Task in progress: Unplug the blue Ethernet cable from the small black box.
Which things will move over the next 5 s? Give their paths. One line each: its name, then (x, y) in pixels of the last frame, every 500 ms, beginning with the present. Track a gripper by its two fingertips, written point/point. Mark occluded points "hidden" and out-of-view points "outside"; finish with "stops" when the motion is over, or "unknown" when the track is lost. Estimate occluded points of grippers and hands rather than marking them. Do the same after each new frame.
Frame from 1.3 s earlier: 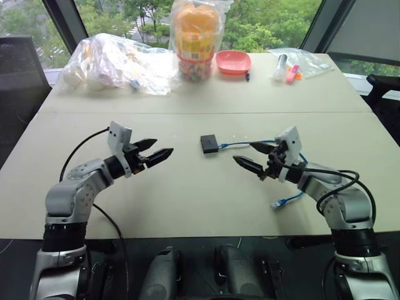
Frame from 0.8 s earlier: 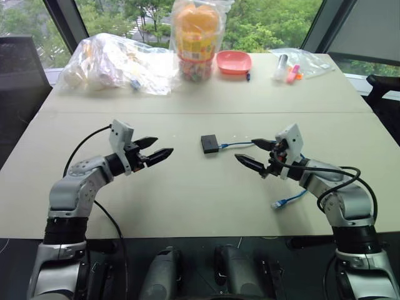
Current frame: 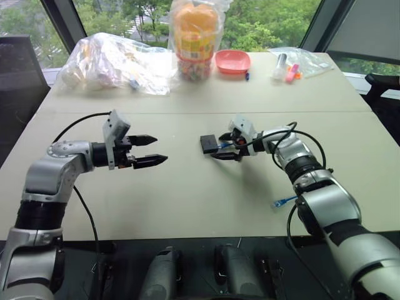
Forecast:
small black box: (209, 144) (206, 135) (202, 125) (199, 117) (191, 109) (191, 84) (194, 91) (197, 95) (197, 95) (196, 94) (184, 98)
blue Ethernet cable: (279, 164) (276, 161) (273, 159) (270, 156) (265, 151) (267, 128) (269, 133) (270, 136) (269, 134) (274, 131) (298, 129)
left gripper: (157, 139)/(168, 157) (169, 134)/(176, 148) (182, 119)/(186, 129) (194, 109)/(194, 114) (190, 103)/(189, 108) (188, 77)/(189, 82) (191, 84)/(191, 89) (193, 89)/(194, 93) (194, 89)/(194, 93) (193, 88)/(194, 92) (181, 93)/(182, 98)
right gripper: (210, 155)/(218, 138) (211, 145)/(214, 135) (208, 133)/(210, 127) (206, 124)/(208, 120) (214, 147)/(226, 135) (212, 118)/(216, 120) (209, 103)/(212, 107) (206, 97)/(210, 100) (208, 96)/(211, 98) (211, 94)/(213, 96) (237, 81)/(239, 82)

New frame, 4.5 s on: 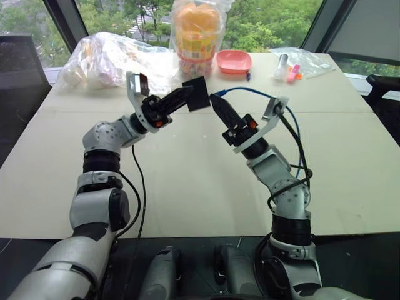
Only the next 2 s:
small black box: (196, 94) (184, 98) (194, 111) (208, 117) (211, 118)
blue Ethernet cable: (274, 131) (298, 129) (309, 127) (305, 136) (301, 142)
left gripper: (193, 88)/(194, 92) (181, 93)/(182, 98) (192, 107)/(194, 112) (207, 113)/(208, 118) (209, 114)/(212, 119)
right gripper: (211, 94)/(213, 96) (237, 81)/(239, 82) (255, 90)/(257, 90) (245, 117)/(256, 114) (225, 140)/(241, 136)

